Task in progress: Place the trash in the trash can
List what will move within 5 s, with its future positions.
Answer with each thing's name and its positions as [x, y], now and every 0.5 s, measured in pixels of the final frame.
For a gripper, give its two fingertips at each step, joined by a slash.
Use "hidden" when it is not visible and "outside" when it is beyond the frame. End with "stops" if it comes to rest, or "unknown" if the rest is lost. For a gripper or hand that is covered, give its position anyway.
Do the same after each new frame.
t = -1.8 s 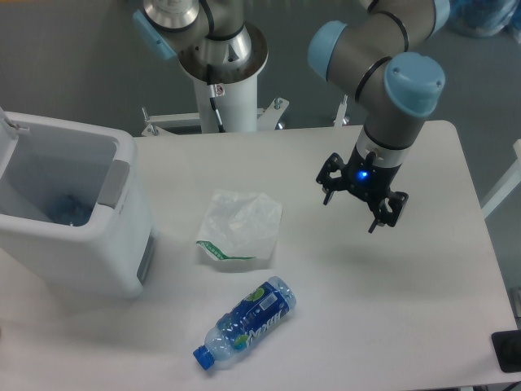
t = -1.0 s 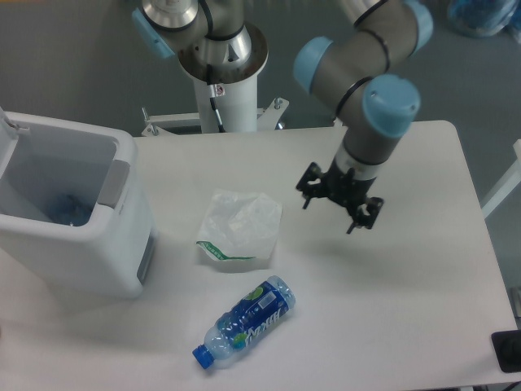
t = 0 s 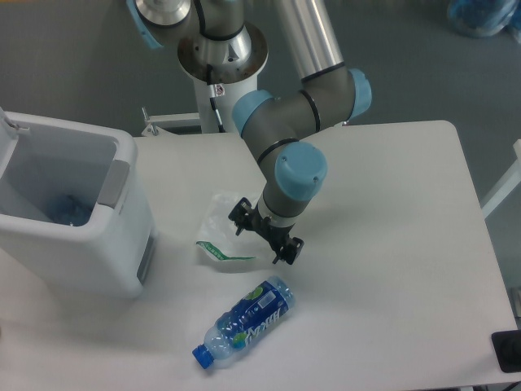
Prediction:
white plastic wrapper: [240, 226] [240, 226] [241, 230] [242, 233] [240, 243] [213, 239] [144, 197] [62, 148] [52, 159] [53, 178] [62, 201]
gripper: [283, 257]/[249, 233] [277, 262]/[244, 238] [259, 250]/[253, 246] [263, 245]/[263, 245] [276, 236]/[276, 236] [263, 222]/[263, 222] [216, 180]/[216, 180] [118, 130]/[118, 130] [91, 147]/[91, 147] [110, 171]/[83, 146] [135, 178]/[89, 139]

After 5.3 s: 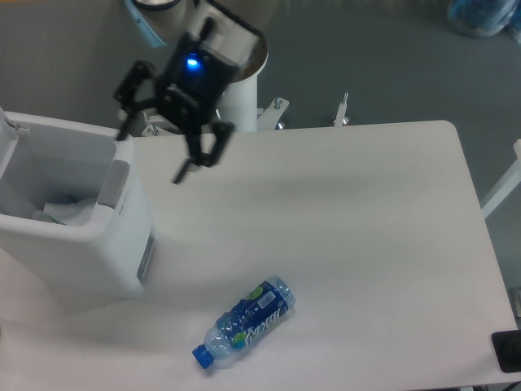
gripper: [190, 184]/[138, 148] [283, 258]/[225, 224] [302, 310]/[251, 284] [285, 339]/[239, 313] [257, 344]/[217, 316] [248, 355]/[211, 326] [250, 366]/[214, 337] [249, 367]/[216, 341] [237, 360]/[222, 348] [239, 359]/[224, 349] [250, 369]/[230, 359]

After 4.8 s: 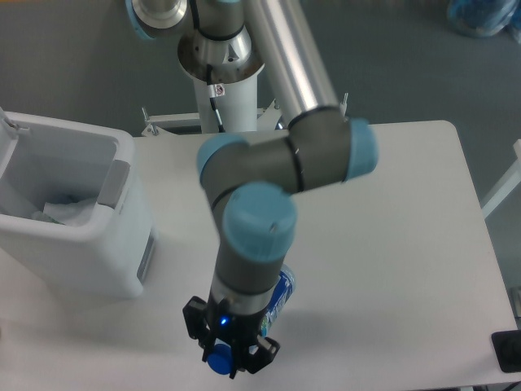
blue plastic bottle: [252, 318] [232, 307] [163, 267] [73, 209] [41, 177] [34, 177] [48, 174] [54, 173] stops
gripper: [247, 366]/[229, 356] [236, 359]/[214, 348] [149, 302]/[129, 290] [47, 233]/[29, 217] outside outside [21, 203]/outside [175, 215]/[119, 168] [305, 234]/[249, 201] [350, 231]/[299, 212] [353, 224]/[310, 205]

